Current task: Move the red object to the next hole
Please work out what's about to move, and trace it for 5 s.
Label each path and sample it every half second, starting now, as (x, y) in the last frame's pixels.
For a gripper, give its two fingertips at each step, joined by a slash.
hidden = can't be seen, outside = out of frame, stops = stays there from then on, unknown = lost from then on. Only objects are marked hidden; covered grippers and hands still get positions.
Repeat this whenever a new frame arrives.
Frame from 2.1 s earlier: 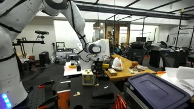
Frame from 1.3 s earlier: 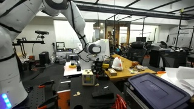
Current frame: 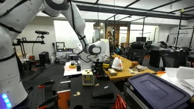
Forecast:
gripper: (97, 79)/(98, 79) (97, 79)/(98, 79) (97, 79)/(98, 79) (97, 79)/(98, 79) (97, 79)/(98, 79) (97, 79)/(98, 79) (97, 79)/(98, 79) (98, 79)/(99, 79) (98, 79)/(100, 79) (96, 79)/(102, 78) (95, 79)/(103, 76)

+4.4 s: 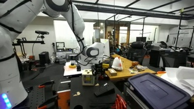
gripper: (96, 79)/(101, 78) (95, 79)/(103, 77) (95, 79)/(103, 77) (96, 78)/(104, 77) (96, 75)/(105, 74) (92, 72)/(101, 73) (90, 70)/(99, 72) (90, 68)/(98, 71) (95, 70)/(101, 74) (95, 71)/(100, 75) (97, 70)/(102, 73)

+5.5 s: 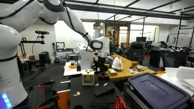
gripper: (97, 71)/(103, 75) (97, 72)/(103, 75) (97, 72)/(103, 75) (97, 70)/(103, 74) (97, 70)/(103, 74) (99, 71)/(105, 75) (100, 71)/(105, 75) (102, 72)/(107, 75) (101, 71)/(107, 74) (101, 71)/(106, 74) (100, 71)/(105, 75)

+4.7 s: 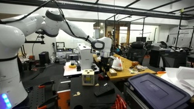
gripper: (100, 71)/(106, 74) (98, 72)/(103, 76) (98, 72)/(103, 75) (99, 71)/(105, 74) (99, 72)/(105, 76) (99, 72)/(104, 76) (99, 72)/(104, 76) (98, 73)/(103, 77) (98, 73)/(103, 77) stops

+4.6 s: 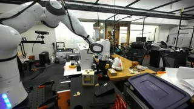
gripper: (98, 73)/(103, 78) (99, 74)/(104, 78) (99, 73)/(104, 77) (100, 74)/(103, 76) (99, 73)/(104, 76) (97, 71)/(103, 74) (96, 71)/(100, 73) stops

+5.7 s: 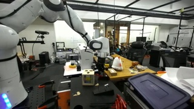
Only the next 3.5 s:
gripper: (100, 74)/(100, 74) (100, 74)/(100, 74) (100, 74)/(100, 74) (100, 74)/(100, 75) (98, 71)/(102, 74) (98, 65)/(105, 67) (95, 59)/(103, 60) (93, 56)/(101, 58)

